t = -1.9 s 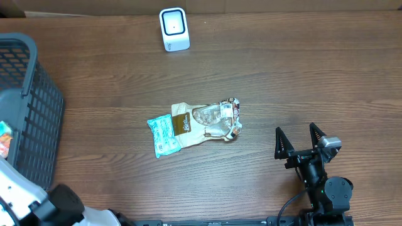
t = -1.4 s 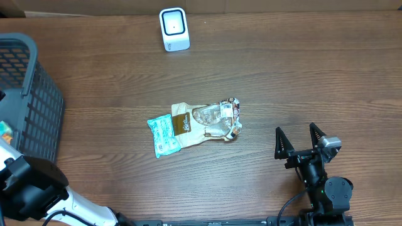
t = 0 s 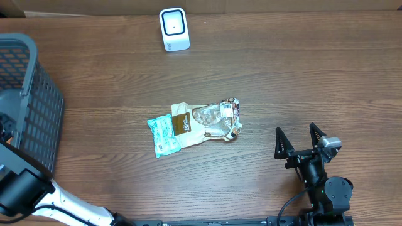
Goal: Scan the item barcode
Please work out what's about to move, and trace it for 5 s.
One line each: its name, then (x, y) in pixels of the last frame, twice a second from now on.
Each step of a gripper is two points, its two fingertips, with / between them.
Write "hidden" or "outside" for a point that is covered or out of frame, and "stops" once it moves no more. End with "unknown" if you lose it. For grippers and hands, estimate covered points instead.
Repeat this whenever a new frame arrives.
robot's left gripper: outside/(13, 134) (8, 147)/(9, 147) (8, 135)/(8, 135) outside (109, 68)/(109, 68) (179, 98)/(179, 98) (209, 115)/(209, 116) (228, 98)/(228, 98) (243, 106)/(244, 106) (244, 108)/(245, 108) (207, 104)/(207, 104)

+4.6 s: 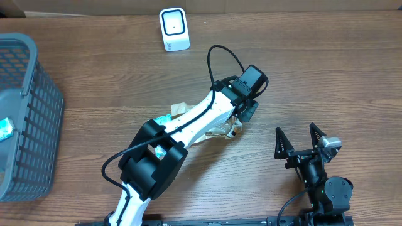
robot's left gripper: (241, 107)/(241, 107) (197, 103)/(197, 103) (178, 106)/(180, 106) (169, 108)/(184, 111) (148, 69)/(182, 72) (58, 71)/(97, 55) outside/(31, 55) outside outside/(9, 116) outside/(10, 124) (4, 132)/(5, 132)

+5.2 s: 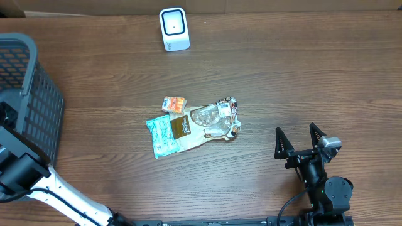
robot's left gripper: (5, 134)/(5, 134) outside (63, 67)/(63, 67) (140, 98)/(140, 98) (150, 108)/(151, 107) (139, 103)/(161, 101) (59, 88)/(98, 72) outside outside outside outside

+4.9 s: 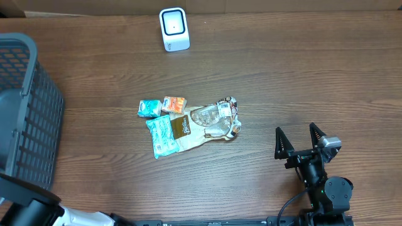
jar with green lid: hidden hidden hidden hidden (3, 148) (5, 149) (8, 150) (10, 115) (13, 71) (58, 59) (118, 66)
robot's left gripper: outside outside outside outside outside/(5, 134) outside/(5, 137) outside/(7, 140) outside outside (46, 63)/(67, 53) (110, 65)/(128, 60)

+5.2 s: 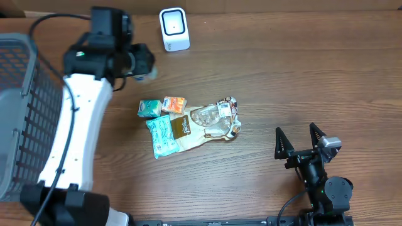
jar with green lid: (142, 69) (197, 72) (219, 88) (220, 92) stops
robot's left gripper: (134, 63)/(152, 60) (192, 62)/(208, 64) (211, 81)/(225, 85) (212, 84)/(227, 88) (213, 83)/(228, 86) (216, 89)/(231, 92) (214, 96)/(236, 100) (208, 85)/(236, 91) (164, 72)/(196, 74) (102, 80)/(137, 74) (95, 83)/(130, 78)

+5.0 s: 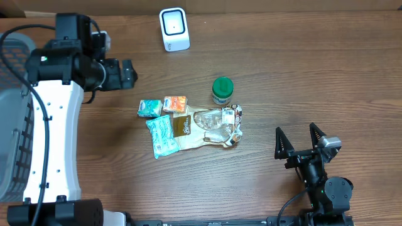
robot's left gripper: (95, 83)/(130, 78) (86, 83)/(121, 77) stops
robot's right gripper: (280, 130)/(309, 125) (280, 130)/(310, 125) (280, 130)/(309, 125) (278, 131)/(307, 125) (275, 136)/(302, 125) (258, 126)/(278, 117) (260, 127)/(283, 128) (264, 124)/(289, 126) (264, 124)/(289, 126) (261, 113)/(284, 120) (243, 111)/(264, 121)

